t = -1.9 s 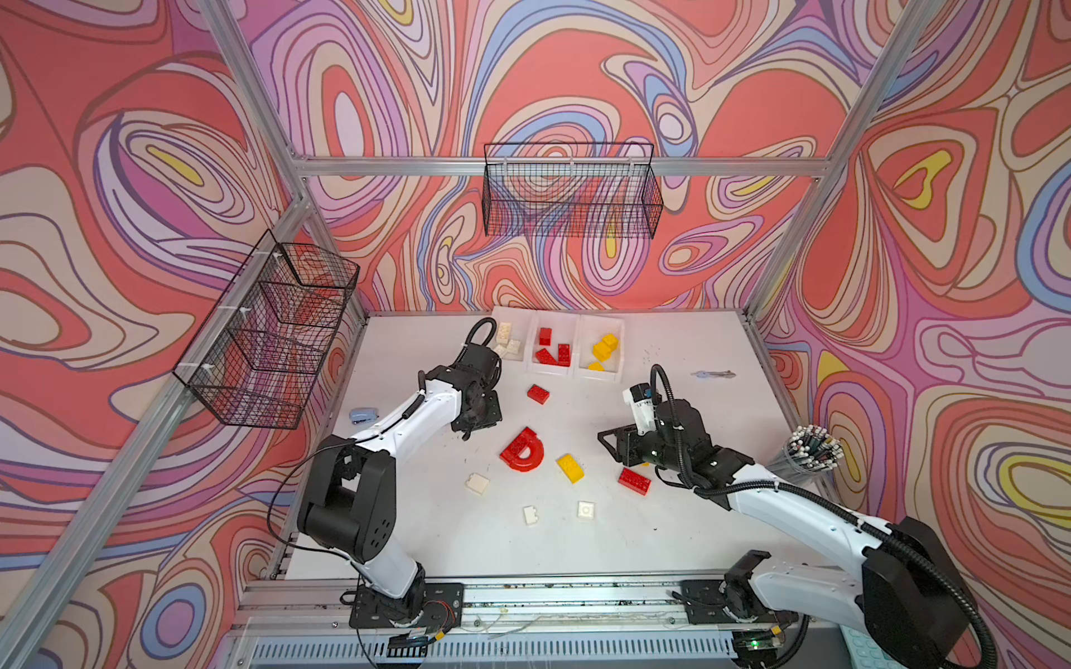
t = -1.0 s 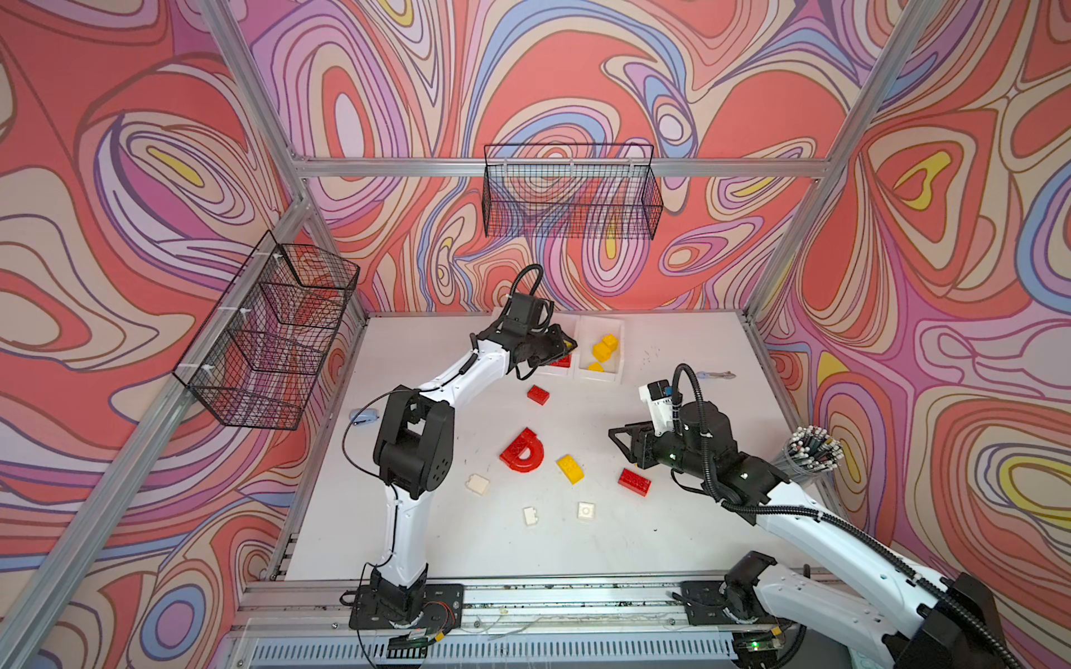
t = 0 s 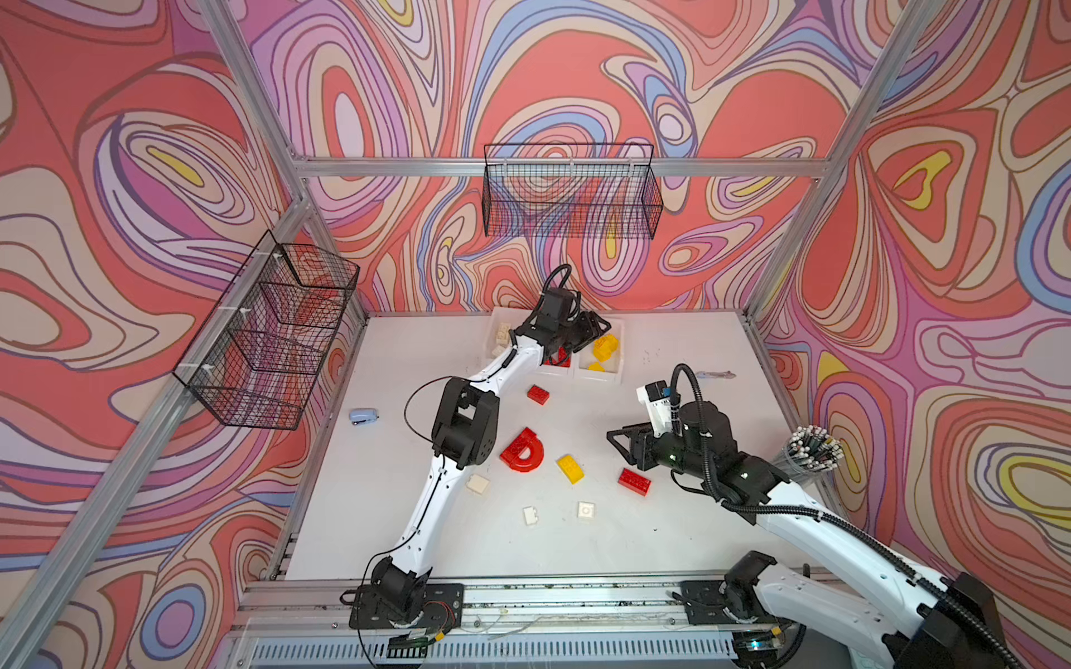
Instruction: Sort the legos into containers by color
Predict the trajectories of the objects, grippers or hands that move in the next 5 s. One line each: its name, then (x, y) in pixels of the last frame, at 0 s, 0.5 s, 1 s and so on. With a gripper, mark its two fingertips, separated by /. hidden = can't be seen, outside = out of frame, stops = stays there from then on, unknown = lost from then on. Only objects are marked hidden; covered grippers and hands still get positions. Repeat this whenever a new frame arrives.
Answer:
robot's left gripper: (596, 336)/(611, 326) (591, 342)/(609, 331) (585, 312)/(606, 304) (544, 305)/(569, 300) (497, 372)/(530, 371) (484, 398)/(518, 400) stops
robot's right gripper: (608, 434)/(622, 430) (608, 434)/(622, 430) (612, 436)/(627, 432) (614, 433)/(631, 430) (623, 447)/(652, 448) (627, 473)/(657, 476) (620, 477)/(650, 479) (611, 477)/(639, 477) (609, 493)/(633, 489) (610, 496)/(627, 491) (610, 490)/(621, 486)

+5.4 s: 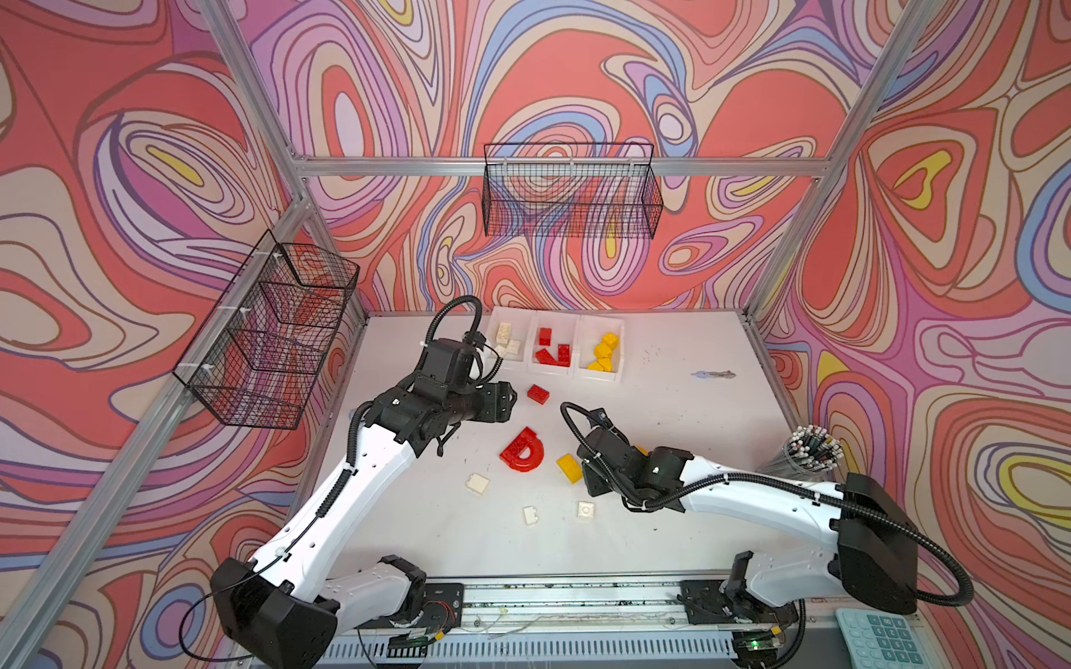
long red lego brick: hidden hidden (551, 374) (551, 349) stops
robot's left gripper: (481, 394)/(515, 397) (479, 392)/(513, 395) (475, 391)/(510, 394) (469, 389)/(511, 393) (465, 388)/(510, 392) (465, 389)/(510, 394) (468, 390)/(510, 395) (478, 401)/(516, 408) (490, 450)/(519, 451) (511, 493)/(542, 492) (520, 508)/(549, 507)
robot's right gripper: (589, 465)/(600, 462) (554, 425)/(565, 422) (547, 381)/(557, 380) (547, 348)/(556, 348) (548, 334)/(559, 335) (544, 329)/(564, 330) (554, 327)/(577, 327) (580, 350)/(604, 349) (608, 394)/(631, 395) (621, 403)/(650, 406) (621, 403)/(651, 405)

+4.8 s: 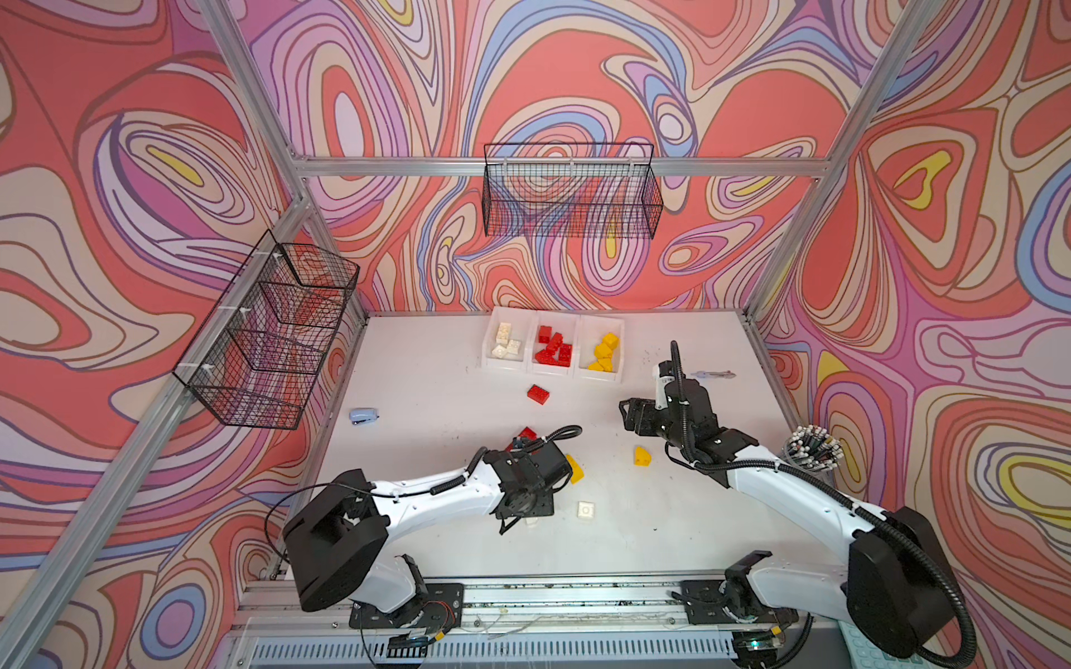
small white lego brick: (530, 515) hidden hidden hidden hidden hidden (509, 355) stops
robot's left gripper: (514, 504)/(544, 502) (523, 511)/(545, 510) (531, 513)/(539, 512) (537, 446)/(545, 445) (505, 348)/(511, 345) (508, 334)/(514, 330) (496, 323)/(520, 311) (464, 306)/(494, 294) (440, 394)/(471, 386) (440, 428)/(471, 422) (443, 433)/(473, 427)
robot's right gripper: (621, 404)/(651, 406) (621, 404)/(651, 406) (621, 405)/(650, 407) (620, 405)/(650, 407) (618, 407)/(646, 408) (614, 411)/(640, 411) (604, 418)/(630, 415) (568, 448)/(595, 436) (561, 474)/(582, 458) (561, 470)/(573, 460) (561, 455)/(569, 449)

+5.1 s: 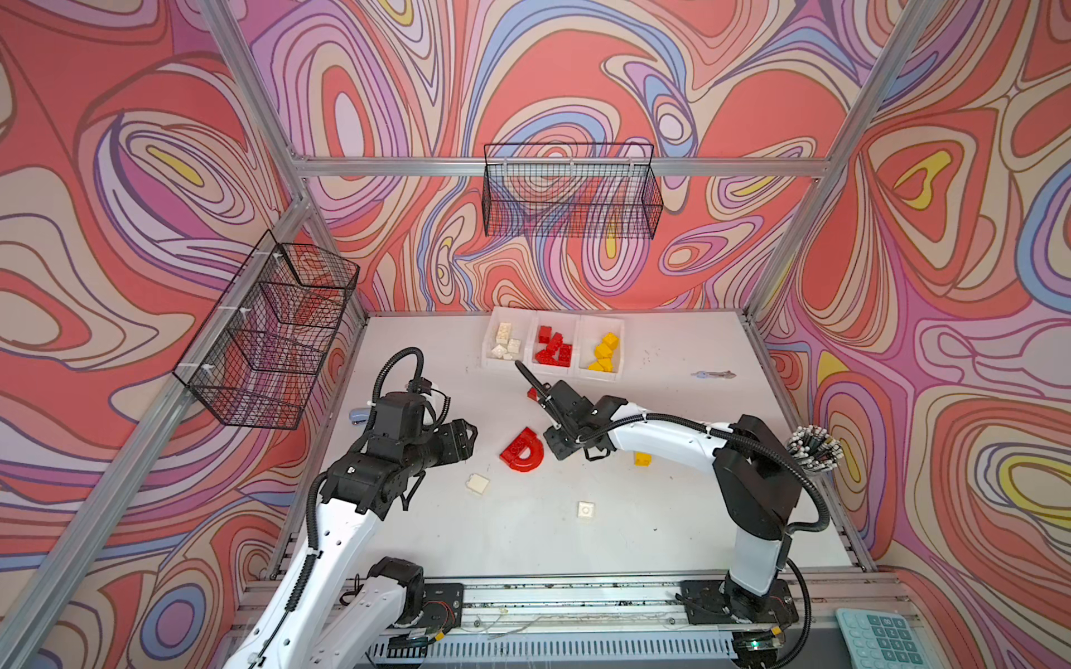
long yellow lego brick: hidden (594, 375) (599, 350) (595, 348) stops
red arch lego: (522, 450) (522, 450) (522, 450) (522, 450) (522, 450) (522, 450) (522, 450) (522, 450) (522, 450) (523, 450) (533, 426)
robot's left gripper: (445, 438)/(475, 431) (450, 448)/(479, 441) (454, 450)/(482, 443) (455, 450)/(484, 443) (467, 458)/(495, 451) (486, 438)/(514, 442) (490, 440)/(513, 447) (500, 441)/(520, 448) (508, 447)/(525, 454) (510, 451)/(522, 456) (517, 438)/(528, 442)
robot's right gripper: (557, 440)/(565, 434) (586, 365)/(595, 364) (597, 334)/(605, 335) (590, 328)/(609, 332) (596, 335)/(620, 338) (603, 379)/(626, 375) (606, 411)/(627, 405) stops

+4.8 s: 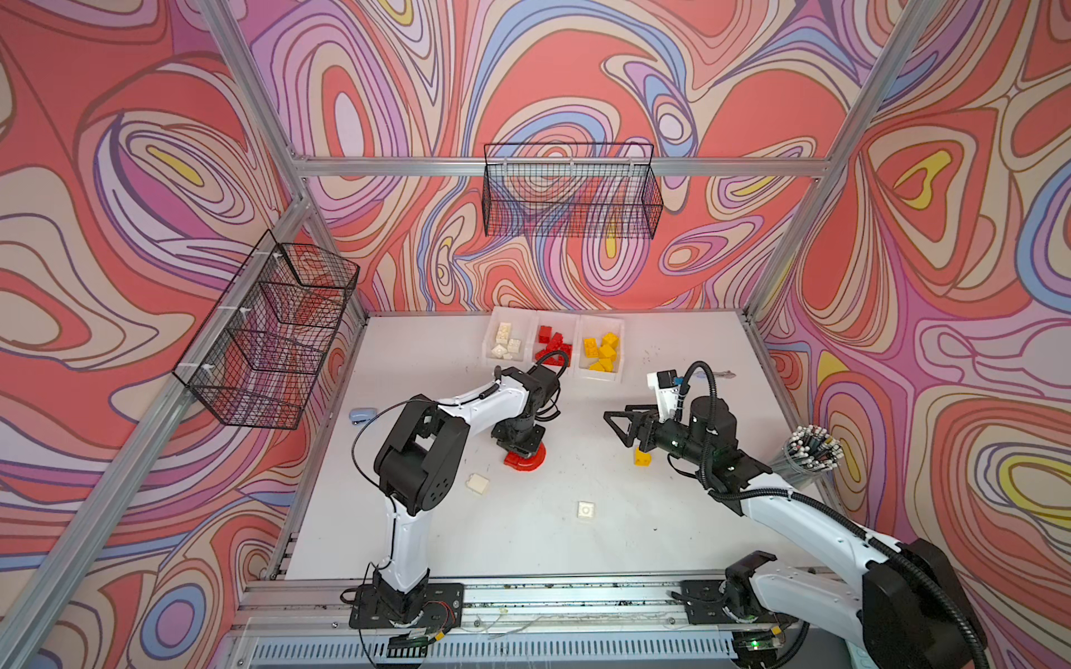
red arch lego: (524, 450) (547, 391) (554, 340) (558, 327) (555, 337) (554, 349) stops
robot's left gripper: (512, 450)/(523, 455) (533, 392)/(544, 396) (540, 343)/(550, 343) (552, 331)/(561, 329) (551, 336)/(565, 330) (548, 334)/(567, 327) (540, 296)/(561, 290) (515, 289)/(541, 286) (481, 368)/(508, 367) (456, 424)/(484, 424) (453, 420)/(482, 420)
robot's right gripper: (605, 415)/(624, 409) (607, 416)/(627, 410) (611, 420)/(631, 414) (608, 422)/(628, 417) (608, 422)/(628, 418) (609, 424)/(629, 419) (614, 417)/(635, 412) (620, 409)/(643, 405) (592, 432)/(618, 422) (567, 501)/(591, 479) (578, 528)/(601, 507)

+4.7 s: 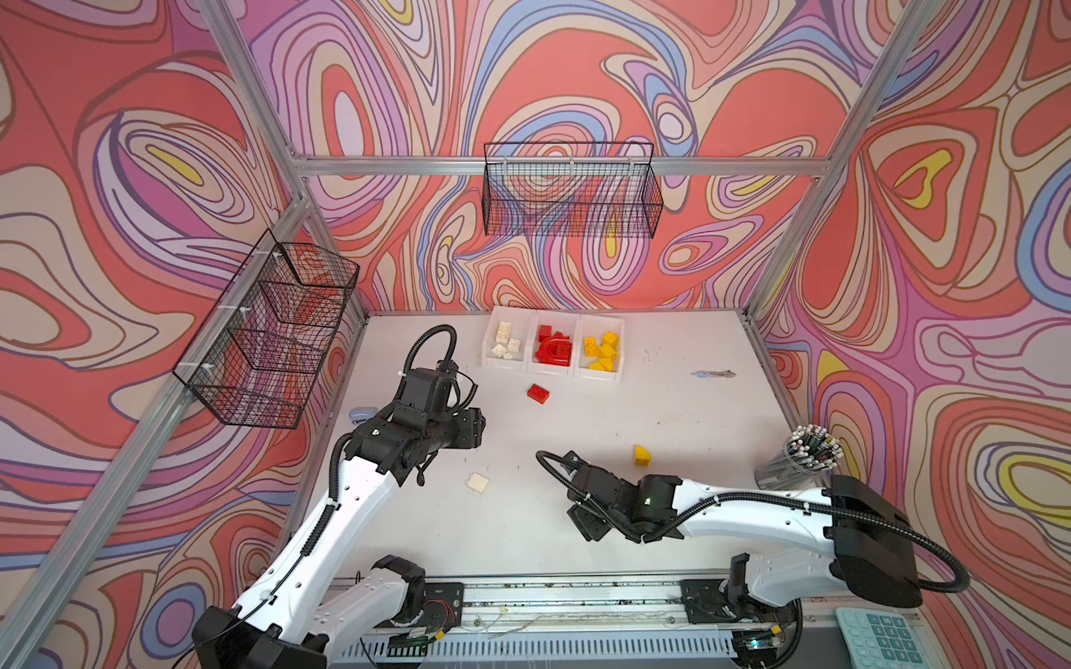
robot's left gripper: (455, 423)/(483, 423) (453, 420)/(482, 421) (453, 421)/(481, 421) (452, 421)/(481, 421) (452, 420)/(481, 421) (451, 420)/(480, 420) (434, 418)/(464, 418) stops
robot's right gripper: (574, 515)/(597, 493) (579, 530)/(602, 510) (582, 526)/(602, 509) (587, 504)/(606, 492) (581, 507)/(594, 499) (581, 504)/(591, 498) (551, 431)/(561, 428) (527, 354)/(536, 354) (514, 332)/(521, 333) (506, 318)/(512, 320) (510, 307)/(522, 313)

